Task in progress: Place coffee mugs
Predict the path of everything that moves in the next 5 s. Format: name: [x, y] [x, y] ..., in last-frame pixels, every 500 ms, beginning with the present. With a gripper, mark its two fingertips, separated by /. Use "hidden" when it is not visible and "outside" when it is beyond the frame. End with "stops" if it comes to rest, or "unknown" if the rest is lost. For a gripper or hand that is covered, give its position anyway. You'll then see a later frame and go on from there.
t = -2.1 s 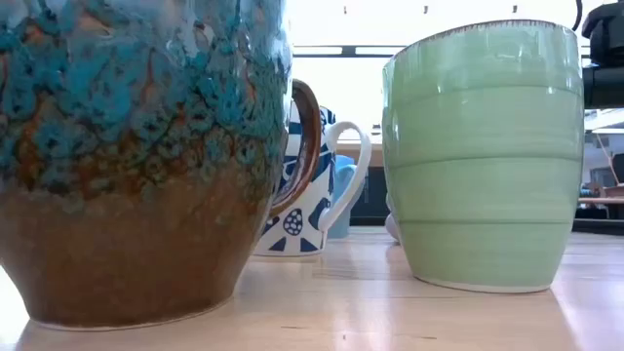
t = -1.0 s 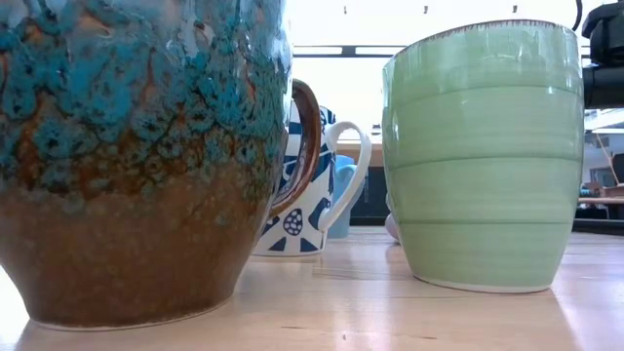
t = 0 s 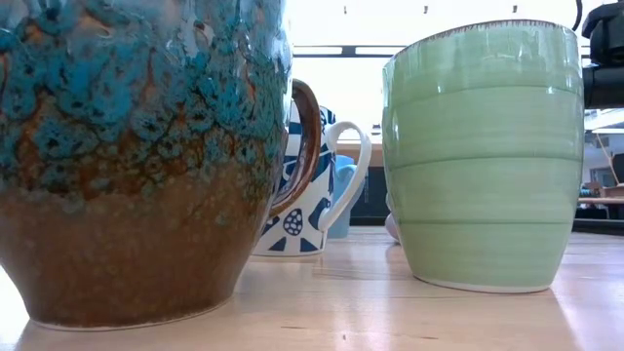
robot's left gripper: [160, 46]/[147, 34] [160, 46]/[147, 34] [160, 41]/[147, 27] [160, 40]/[147, 25] [169, 51]/[161, 38] [173, 66]/[167, 55] [171, 83]/[165, 73] [171, 77]/[167, 67] [146, 108]/[142, 94] [177, 66]/[175, 51] [164, 72]/[163, 57]
robot's right gripper: [459, 94]/[459, 98] [459, 94]/[459, 98] [462, 81]/[463, 85] [468, 61]/[468, 67] [463, 53]/[461, 59] [434, 37]/[432, 43] [401, 45]/[401, 50] [396, 39]/[396, 43] [389, 44]/[389, 47] [390, 36]/[390, 39] [390, 37]/[390, 40]

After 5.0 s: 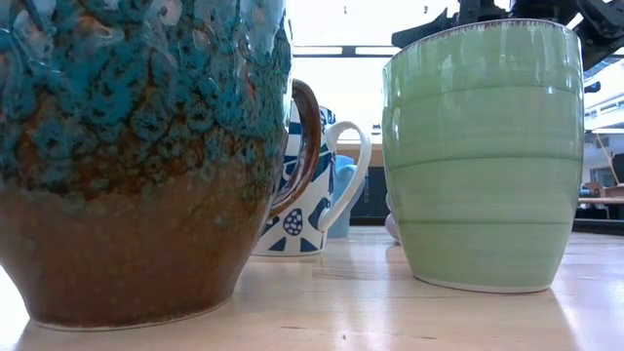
robot's left gripper: [164, 72]/[163, 57] [207, 80]/[205, 69] [210, 118]/[206, 112] [210, 129]/[206, 122] [197, 162]/[192, 158] [195, 163]/[190, 159] [189, 161]/[188, 161] [212, 101]/[212, 101] [236, 75]/[236, 75] [234, 93]/[234, 93] [241, 96]/[241, 96]

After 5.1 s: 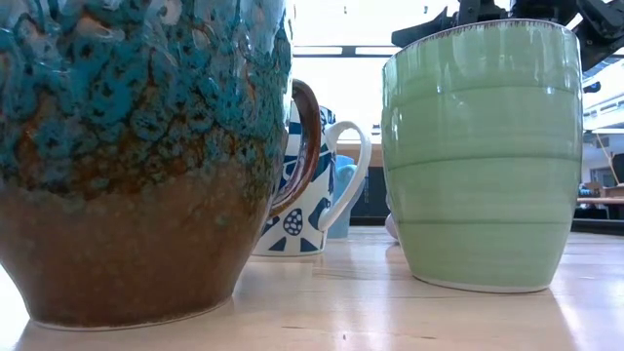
robot's left gripper: [241, 96]/[241, 95] [247, 104]/[248, 104] [247, 109]/[249, 107] [274, 88]/[277, 87] [250, 76]/[247, 75] [226, 85]/[218, 86] [228, 89]/[217, 91] [227, 105]/[216, 106] [229, 105]/[220, 105] [226, 103]/[226, 103] [237, 93]/[237, 93]

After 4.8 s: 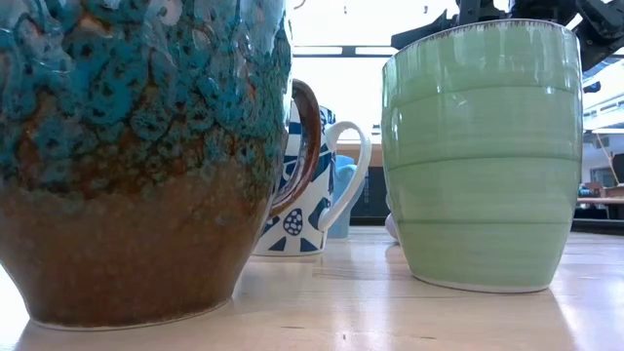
robot's left gripper: [237, 98]/[237, 98] [242, 80]/[242, 80] [250, 91]/[250, 91] [246, 102]/[246, 102] [245, 105]/[245, 105] [247, 110]/[247, 110] [247, 111]/[247, 111] [246, 112]/[247, 111] [256, 90]/[258, 89] [238, 38]/[240, 34] [235, 56]/[237, 53]
robot's right gripper: [390, 39]/[390, 42] [390, 36]/[390, 40] [390, 37]/[390, 40] [390, 39]/[390, 42] [390, 39]/[390, 42] [390, 39]/[390, 42] [390, 39]/[390, 42] [390, 39]/[390, 42] [390, 41]/[389, 44] [389, 42]/[389, 46] [355, 60]/[356, 63]

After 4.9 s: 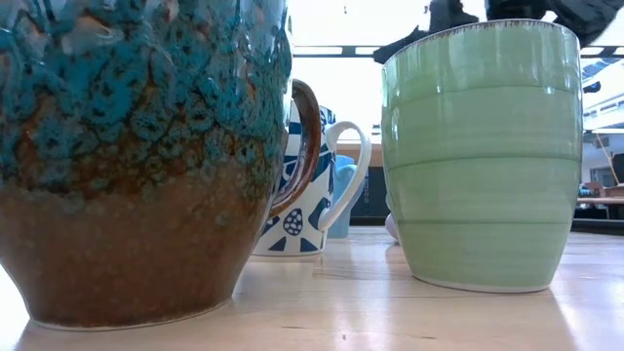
robot's left gripper: [231, 48]/[233, 45] [239, 77]/[241, 74] [239, 94]/[241, 92] [239, 102]/[240, 100] [223, 103]/[226, 102] [217, 97]/[220, 95] [218, 100]/[221, 97] [218, 100]/[221, 97] [220, 97]/[223, 94] [223, 78]/[226, 77] [227, 84]/[230, 85]
robot's right gripper: [371, 54]/[372, 57] [315, 77]/[317, 79] [290, 97]/[293, 99] [280, 110]/[283, 112] [273, 114]/[276, 116] [273, 110]/[276, 111] [271, 105]/[275, 107] [271, 108]/[275, 110] [268, 106]/[270, 108] [293, 94]/[295, 96] [279, 114]/[281, 116]

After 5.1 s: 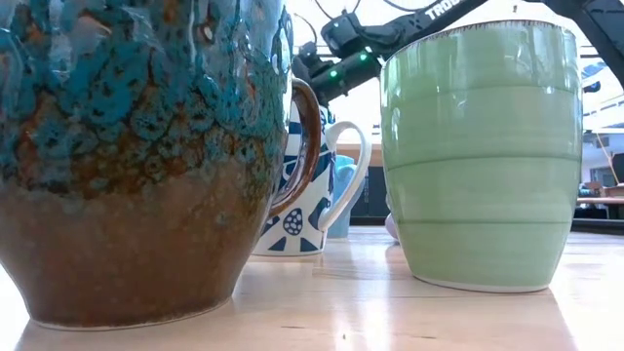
robot's left gripper: [226, 85]/[229, 85] [222, 80]/[226, 81] [224, 79]/[227, 79] [240, 104]/[241, 104] [254, 123]/[256, 126] [257, 130]/[260, 133] [256, 129]/[259, 132] [270, 102]/[273, 103] [248, 89]/[252, 89] [242, 96]/[243, 96] [236, 93]/[234, 94]
robot's right gripper: [273, 110]/[275, 112] [256, 123]/[259, 125] [257, 120]/[259, 122] [280, 114]/[282, 116] [321, 90]/[323, 91] [333, 98]/[335, 99] [327, 93]/[329, 94] [326, 92]/[328, 93] [320, 86]/[322, 87] stops

